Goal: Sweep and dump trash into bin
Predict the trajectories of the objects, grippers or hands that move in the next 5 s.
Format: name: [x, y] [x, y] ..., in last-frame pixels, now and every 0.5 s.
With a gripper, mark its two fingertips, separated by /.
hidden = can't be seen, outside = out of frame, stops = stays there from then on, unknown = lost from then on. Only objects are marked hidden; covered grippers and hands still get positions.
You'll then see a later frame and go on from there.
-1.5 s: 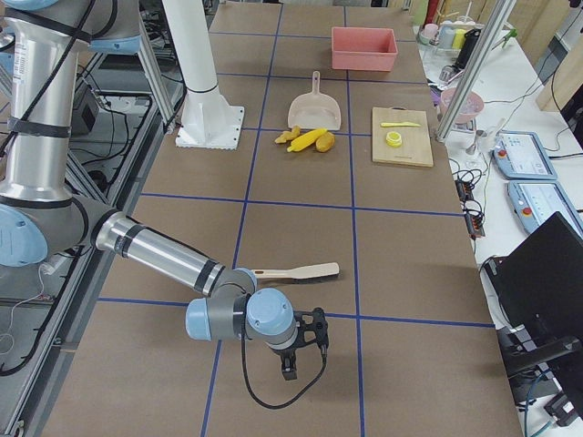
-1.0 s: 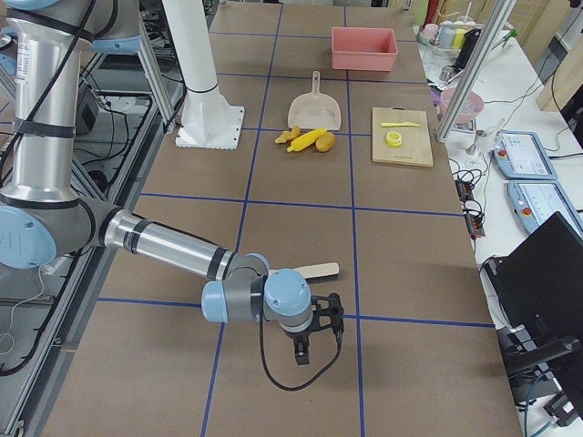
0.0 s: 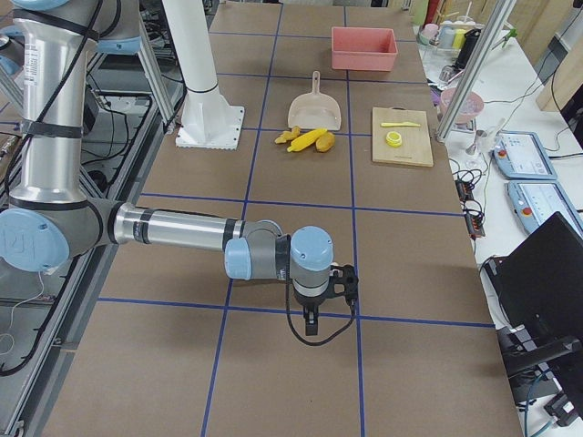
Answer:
beige hand brush with black bristles: [298, 273] [298, 273] [298, 273] [298, 273] [298, 273] [298, 273] [298, 273] [298, 273] [297, 274] [297, 276] [303, 238]
robot's left gripper: outside/[318, 3] [342, 10]/[332, 16] [347, 36]/[333, 40] [342, 55]/[325, 57] [337, 65]/[318, 66] [332, 70]/[313, 70] [330, 81]/[311, 80] [325, 90]/[306, 90] [322, 95]/[304, 95] [320, 98]/[303, 98] [319, 101]/[301, 101]
robot's right gripper: [309, 295]/[311, 328] [305, 298]/[306, 330] [303, 298]/[305, 331] [297, 300]/[298, 333] [291, 285]/[291, 316] [280, 265]/[279, 293] [276, 258]/[276, 284] [271, 260]/[271, 285] [266, 265]/[266, 288] [262, 273]/[263, 283] [265, 254]/[265, 261]

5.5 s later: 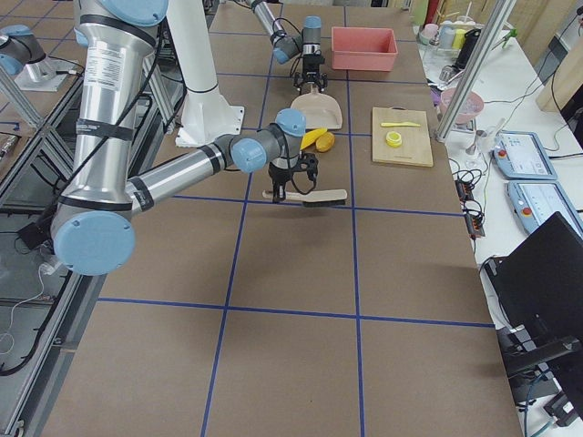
beige hand brush with black bristles: [309, 198] [302, 177] [295, 157] [291, 145] [290, 140] [292, 134] [293, 127] [296, 118] [299, 108] [303, 109] [309, 122]
yellow corn cob: [307, 139] [307, 139] [307, 139] [307, 138] [309, 135] [312, 131] [314, 126] [316, 116] [311, 117] stops
robot's right gripper: [275, 198]/[275, 204] [269, 159]/[269, 165] [262, 144]/[262, 149] [260, 141]/[260, 146] [260, 137]/[260, 141] [263, 128]/[263, 133] [266, 120]/[266, 125] [268, 113]/[268, 117] [271, 102]/[271, 106] [278, 96]/[277, 100] [287, 108]/[286, 112]

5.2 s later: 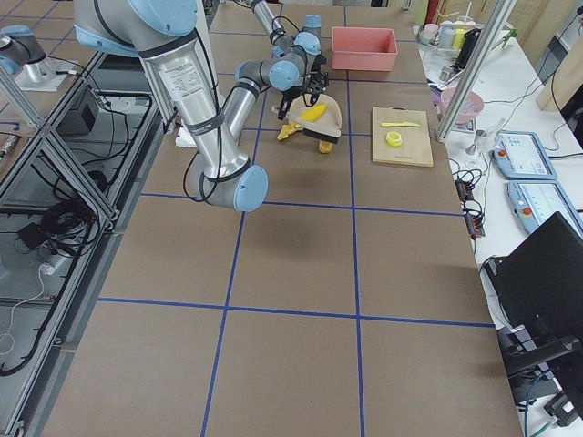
beige hand brush with black bristles: [312, 127] [298, 135] [298, 139] [307, 140] [311, 132] [312, 120] [314, 108] [307, 105] [290, 116] [272, 127] [262, 132]
orange-brown potato: [326, 142] [326, 142] [326, 141] [325, 139] hidden hidden hidden [328, 114] stops
robot's right gripper: [281, 115]/[280, 119] [262, 123]/[260, 127] [270, 133]/[268, 138] [280, 133]/[279, 137] [284, 124]/[284, 128] [284, 113]/[284, 117] [284, 100]/[283, 104] [287, 99]/[287, 103] [263, 116]/[262, 120] [239, 123]/[238, 127] [230, 122]/[229, 126]

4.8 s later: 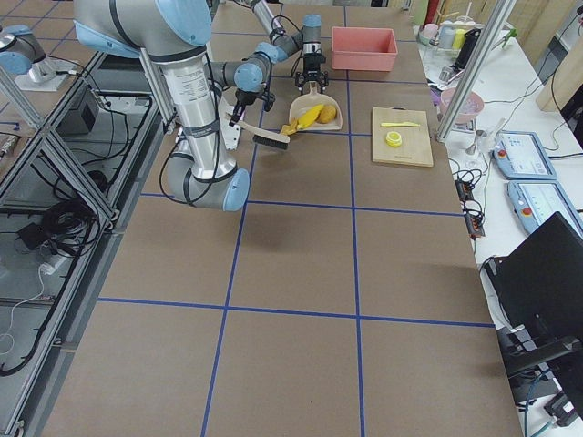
beige hand brush with black bristles: [261, 134] [262, 129] [272, 120] [282, 111] [290, 101] [301, 99] [316, 110] [330, 122] [329, 154] [325, 189] [320, 217]
robot's right gripper: [232, 123]/[231, 127] [231, 119]/[231, 122] [242, 110]/[242, 114] [255, 103]/[255, 107] [264, 93]/[263, 96] [272, 80]/[271, 84] [287, 77]/[286, 81] [300, 117]/[299, 121] [299, 161]/[300, 166] [291, 191]/[292, 197] [283, 227]/[283, 233]

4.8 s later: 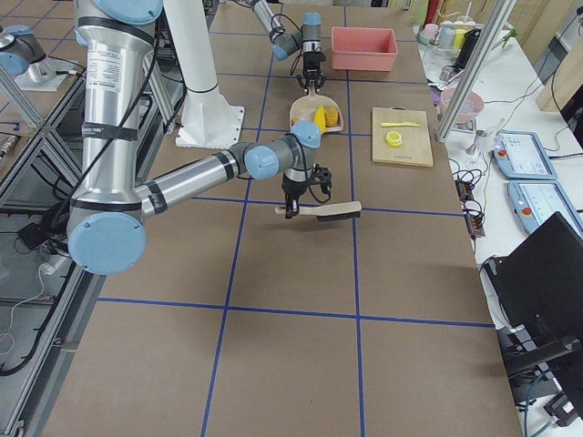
beige hand brush with black bristles: [322, 211] [317, 227] [312, 243] [306, 259] [303, 265] [300, 270] [301, 270] [298, 270] stops
beige dustpan: [316, 110] [315, 104] [313, 97] [312, 90] [322, 74] [333, 58] [352, 44] [360, 33] [366, 22] [366, 20] [359, 26]
yellow corn cob: [320, 120] [318, 113] [316, 106] [314, 99] [323, 79] [332, 59] [351, 45] [367, 29] [383, 14] hidden hidden
orange-brown potato: [332, 117] [330, 110] [329, 103] [328, 96] [335, 78] [343, 59] [362, 44] [373, 28] [383, 13] hidden hidden
yellow-brown ginger root: [297, 127] [295, 120] [294, 113] [292, 107] [306, 85] [321, 64] [346, 49] [367, 33] [388, 18] [388, 25] [380, 38]
robot's left gripper: [314, 102]/[308, 102] [314, 101]/[307, 102] [312, 96]/[305, 96] [312, 82]/[305, 83] [319, 66]/[312, 66] [321, 58]/[315, 58] [336, 48]/[330, 49] [349, 34]/[344, 35] [349, 28]/[347, 27] [343, 28]/[345, 25] [334, 32]/[338, 28]
robot's right gripper: [286, 216]/[287, 222] [280, 238]/[280, 245] [275, 247]/[275, 255] [269, 256]/[269, 264] [265, 262]/[264, 270] [264, 264]/[263, 271] [264, 265]/[264, 272] [265, 262]/[264, 274] [271, 250]/[269, 275] [285, 243]/[285, 268] [294, 242]/[294, 268]

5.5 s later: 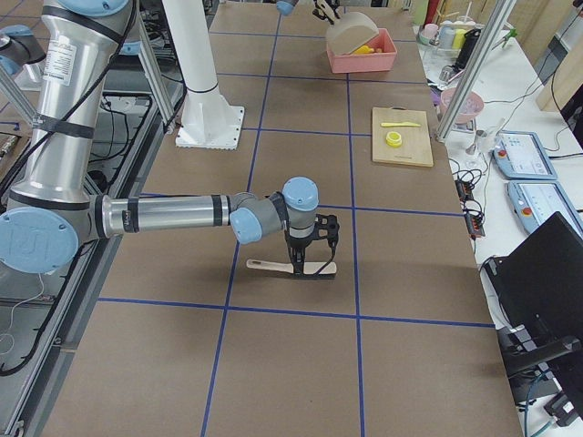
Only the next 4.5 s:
beige dustpan: [351, 32] [356, 25] [361, 18] [357, 26] [351, 38] [328, 64] [306, 89] [301, 101] [303, 103] [305, 106]
yellow corn cob: [362, 51] [356, 49] [351, 47] hidden hidden hidden [350, 46] stops
robot's left gripper: [332, 28]/[337, 23] [334, 24]/[337, 19] [340, 23]/[339, 20] [342, 27]/[337, 28] [340, 35]/[334, 38] [325, 56]/[319, 58] [304, 84]/[297, 84] [304, 92]/[297, 91] [307, 95]/[300, 94] [309, 97]/[302, 96]
robot's right gripper: [298, 243]/[299, 269] [298, 252]/[298, 279] [306, 269]/[306, 298] [312, 278]/[312, 308] [312, 286]/[311, 317] stops

